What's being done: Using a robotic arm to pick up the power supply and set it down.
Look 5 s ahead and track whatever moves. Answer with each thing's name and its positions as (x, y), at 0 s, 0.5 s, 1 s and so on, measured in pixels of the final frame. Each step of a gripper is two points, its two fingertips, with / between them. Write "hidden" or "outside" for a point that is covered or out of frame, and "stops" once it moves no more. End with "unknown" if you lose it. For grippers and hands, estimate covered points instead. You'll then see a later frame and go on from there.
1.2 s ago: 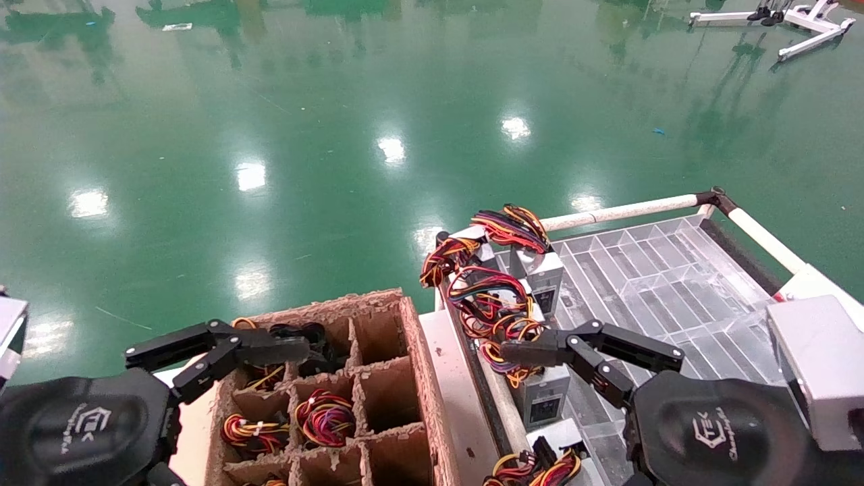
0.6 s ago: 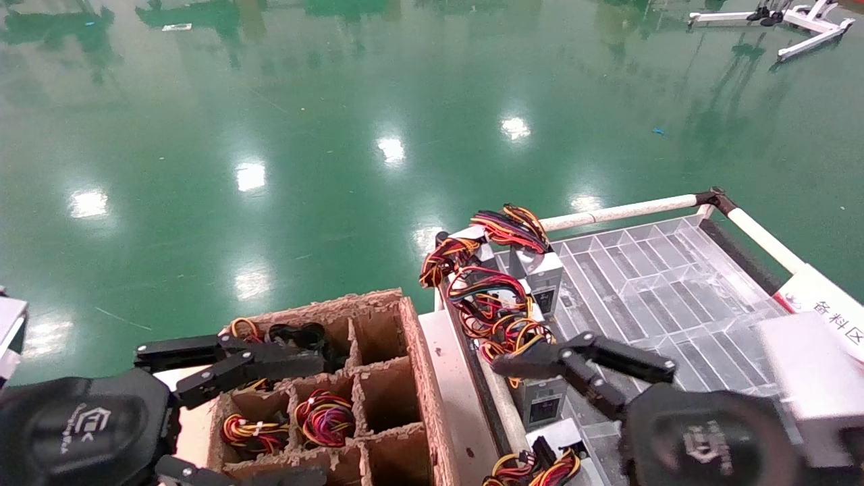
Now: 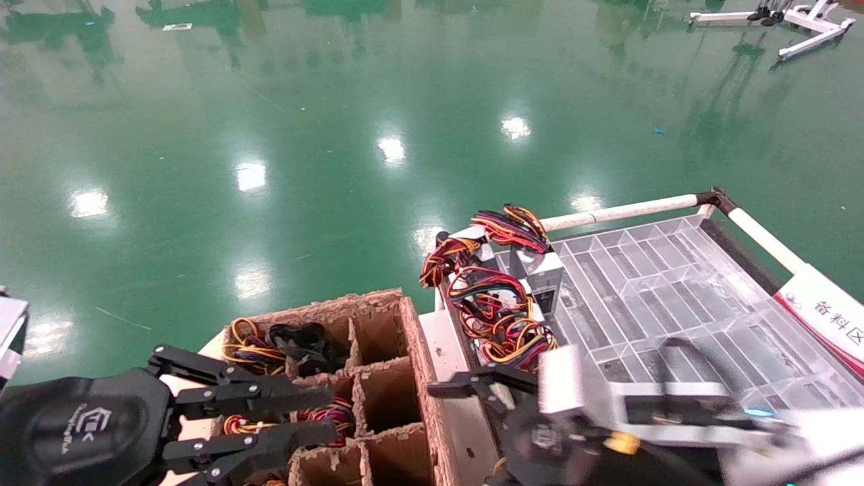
grey power supply with coloured wires: (327, 425) (327, 425) (327, 425) (327, 425) (327, 425) (325, 422) (320, 399) (317, 355) (408, 289) (524, 219) (552, 254)
robot's left gripper: (330, 433)/(329, 386) (332, 414)/(332, 403) (332, 412)/(332, 404) (332, 419)/(331, 398) (326, 448)/(326, 375) (311, 483)/(312, 353) outside/(306, 346) stops
robot's right gripper: outside/(436, 403) (339, 467)/(358, 390) (311, 466)/(328, 395) (313, 458)/(327, 401) (318, 448)/(326, 420) (319, 437)/(321, 429) (313, 395)/(315, 390) (320, 297)/(322, 292) (394, 179)/(396, 174) (530, 139)/(531, 133) (601, 183)/(602, 179)

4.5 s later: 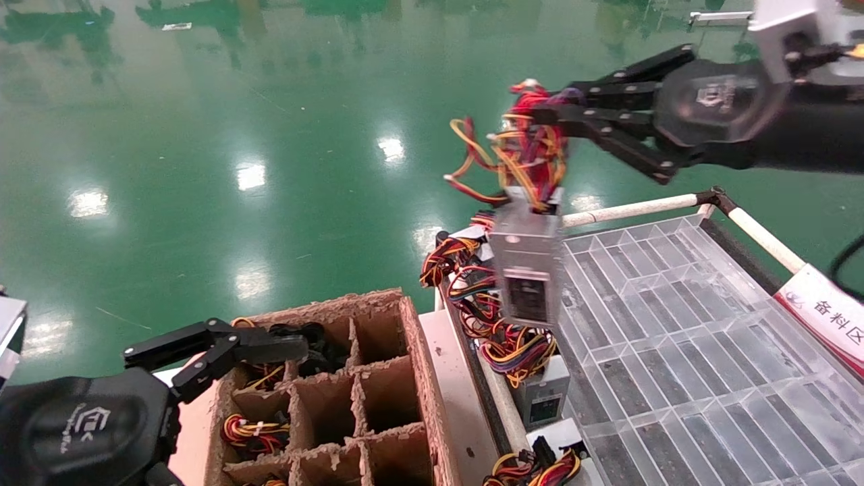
grey power supply with coloured wires: (524, 219) (552, 254) (581, 289) (574, 293) (578, 297) (590, 300) (601, 304) (586, 302) (565, 299) stops
robot's right gripper: (530, 139)/(531, 133) (601, 183)/(602, 179) (584, 224)/(585, 219) (577, 233)/(578, 230) (591, 251)/(592, 248) (619, 281)/(620, 277) (623, 267)/(624, 264) (604, 263)/(605, 260) (574, 252)/(575, 249) (564, 251)/(565, 247) (563, 254)/(567, 241)

